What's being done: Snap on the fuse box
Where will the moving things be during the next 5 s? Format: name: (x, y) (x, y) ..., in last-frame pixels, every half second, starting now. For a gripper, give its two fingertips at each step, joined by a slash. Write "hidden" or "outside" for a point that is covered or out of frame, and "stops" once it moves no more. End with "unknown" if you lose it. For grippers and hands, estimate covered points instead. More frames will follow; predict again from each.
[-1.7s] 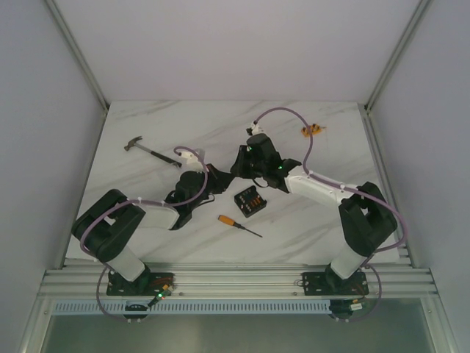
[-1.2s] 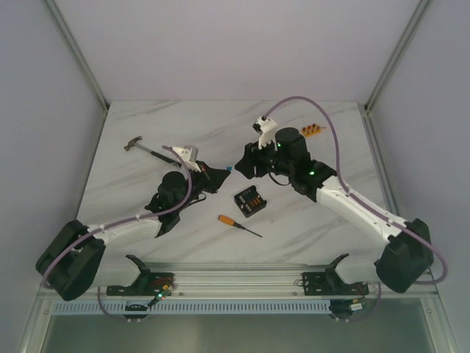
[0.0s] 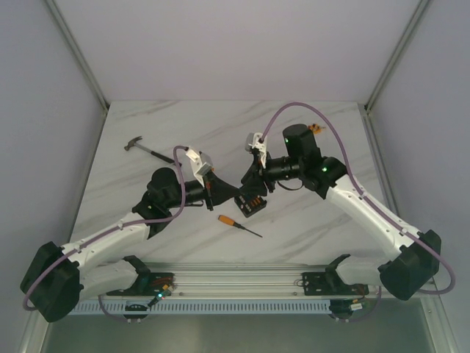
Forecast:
right gripper: (242, 182)/(241, 192) (241, 186)/(241, 192) (240, 189)/(242, 192) (245, 183)/(247, 186) (250, 188)/(253, 190) (249, 192)/(253, 195) (247, 194)/(251, 196) stops

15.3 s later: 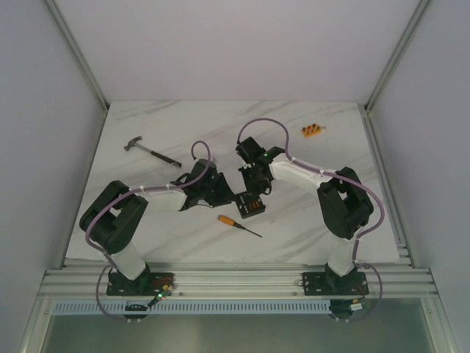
left gripper: (236, 196)/(235, 199) (236, 196)/(235, 199) (235, 196)/(234, 198) (222, 191)/(225, 197) (203, 185)/(213, 195) (185, 179)/(201, 194) (170, 174)/(192, 193) (172, 173)/(194, 193) (175, 173)/(196, 193) (177, 172)/(198, 193) (180, 172)/(200, 193)
right gripper: (250, 195)/(255, 195) (250, 196)/(254, 196) (250, 197)/(254, 197) (241, 193)/(246, 193) (229, 187)/(235, 186) (216, 182)/(224, 180) (208, 177)/(216, 175) (214, 177)/(223, 175) (221, 176)/(229, 174) (227, 176)/(235, 174) (234, 176)/(241, 174)

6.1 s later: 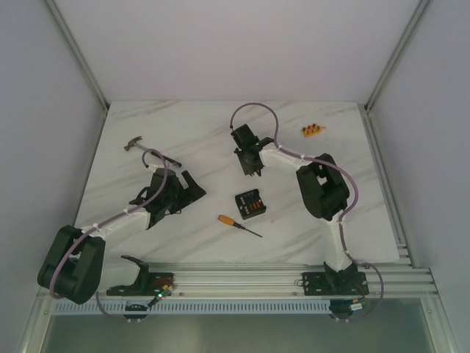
black fuse box: (250, 204) (250, 204) (250, 204) (250, 204) (250, 204) (246, 205) (238, 206) stops
small blue fuse: (250, 198) (250, 198) (250, 198) (250, 198) (250, 198) (246, 198) (236, 200) stops
small orange fuse: (253, 174) (254, 175) (256, 181) (257, 188) (256, 188) (256, 188) hidden (256, 188) (258, 189) (263, 192) (265, 194)
left gripper: (185, 171)/(205, 193) (187, 171)/(207, 193) (189, 170)/(209, 192) (193, 168)/(213, 190) (199, 167)/(219, 189) (209, 171)/(227, 195) (214, 172)/(232, 196) stops
right gripper: (248, 175)/(256, 173) (250, 176)/(256, 173) (252, 176)/(257, 174) (252, 176)/(259, 174) (259, 184)/(266, 182) (261, 198)/(269, 196) (246, 195)/(256, 193) (247, 185)/(261, 182) (251, 186)/(267, 183) (255, 192)/(272, 189) (258, 194)/(273, 192)

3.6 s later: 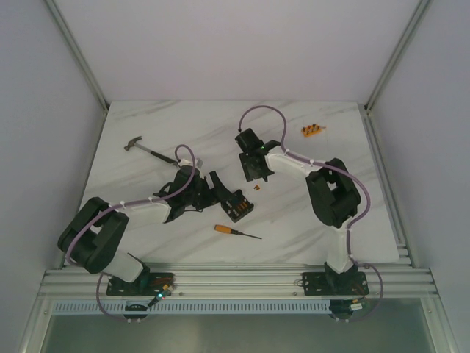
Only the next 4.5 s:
small orange fuse: (256, 188) (258, 190) (264, 194) (266, 194) (266, 194) (266, 194) (263, 187) (255, 174) (249, 174) (248, 174)
left gripper: (213, 171)/(233, 195) (213, 171)/(233, 195) (212, 171)/(232, 195) (212, 171)/(232, 194) (211, 171)/(231, 194) (211, 170)/(231, 194) (213, 170)/(234, 192) (220, 172)/(240, 186) (242, 174)/(244, 179) (247, 174)/(245, 177)
right gripper: (248, 181)/(263, 178) (253, 188)/(269, 185) (256, 193)/(273, 190) (258, 194)/(272, 192) (261, 194)/(270, 193) (263, 194)/(268, 193) (261, 186)/(265, 186) (252, 173)/(257, 174) (246, 172)/(251, 174) (245, 171)/(249, 174)

